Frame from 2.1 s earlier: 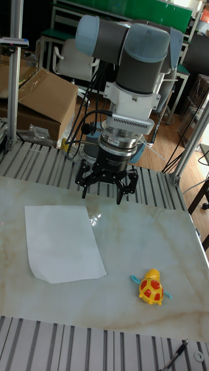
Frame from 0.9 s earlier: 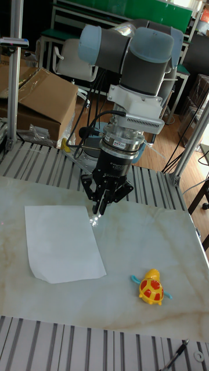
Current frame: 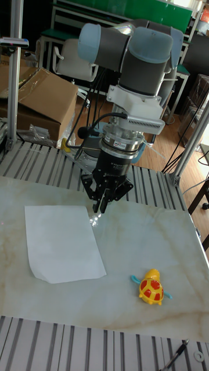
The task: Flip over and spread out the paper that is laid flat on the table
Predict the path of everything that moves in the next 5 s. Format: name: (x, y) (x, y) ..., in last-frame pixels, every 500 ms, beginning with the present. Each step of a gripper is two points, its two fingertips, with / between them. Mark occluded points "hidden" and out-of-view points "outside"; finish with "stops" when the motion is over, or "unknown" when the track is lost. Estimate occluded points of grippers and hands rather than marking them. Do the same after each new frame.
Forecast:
black two-finger gripper: (96, 212)/(103, 213) (92, 215)/(97, 216) (88, 219)/(91, 219) (82, 222)/(85, 222) (74, 226)/(77, 226) (66, 230)/(69, 230) (63, 233)/(66, 232) (66, 233)/(69, 232) (68, 233)/(70, 232) stops

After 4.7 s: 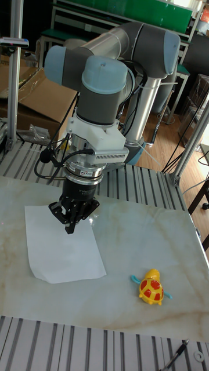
black two-finger gripper: (69, 233)/(72, 232) (67, 233)/(70, 232) (66, 232)/(69, 231) (65, 233)/(68, 232) (65, 235)/(67, 234) (64, 236)/(67, 235) (64, 237)/(67, 236) (64, 238)/(67, 237) (65, 241)/(67, 240) (65, 244)/(68, 243) (57, 249)/(59, 247)

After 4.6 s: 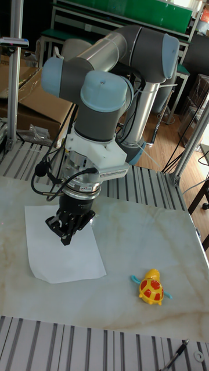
black two-finger gripper: (65, 245)/(68, 244) (55, 250)/(57, 248) (44, 254)/(47, 253) (45, 252)/(47, 250) (48, 247)/(51, 246) (49, 246)/(51, 245) (45, 249)/(48, 248) (42, 253)/(45, 251) (41, 256)/(44, 255) (41, 260)/(44, 259) (42, 263)/(45, 262)

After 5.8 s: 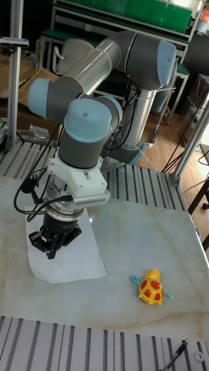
black two-finger gripper: (50, 259)/(52, 258) (54, 242)/(57, 241) (53, 239)/(59, 238) (49, 243)/(61, 239) (44, 250)/(64, 241) (38, 256)/(68, 243) (31, 264)/(62, 250) (27, 270)/(56, 255) (28, 275)/(54, 261) (29, 279)/(52, 267) (27, 281)/(50, 269)

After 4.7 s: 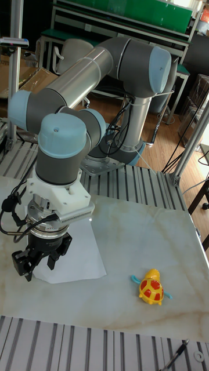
black two-finger gripper: (29, 280)/(51, 269) (26, 281)/(48, 269) (24, 282)/(46, 269) (22, 282)/(44, 270) (25, 283)/(46, 271) (28, 284)/(47, 273) (32, 285)/(48, 275) (38, 285)/(47, 279) (37, 283)/(45, 278) (35, 281)/(42, 276) (40, 269)/(45, 266)

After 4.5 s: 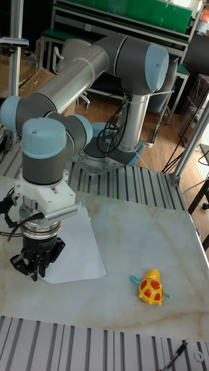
white sheet of paper: (63, 244) (64, 243) (65, 242) (66, 241) (64, 238) (65, 226) (66, 215) (65, 206) (62, 199) (58, 192) (56, 195)
black two-finger gripper: (35, 281)/(42, 276) (40, 269)/(45, 266) (44, 258)/(48, 256) (48, 247)/(51, 246) (51, 234)/(54, 234) (60, 218)/(63, 218) (70, 202)/(73, 202) (72, 190)/(75, 190) (69, 181)/(72, 181) (66, 172)/(69, 172) (67, 177)/(70, 177)

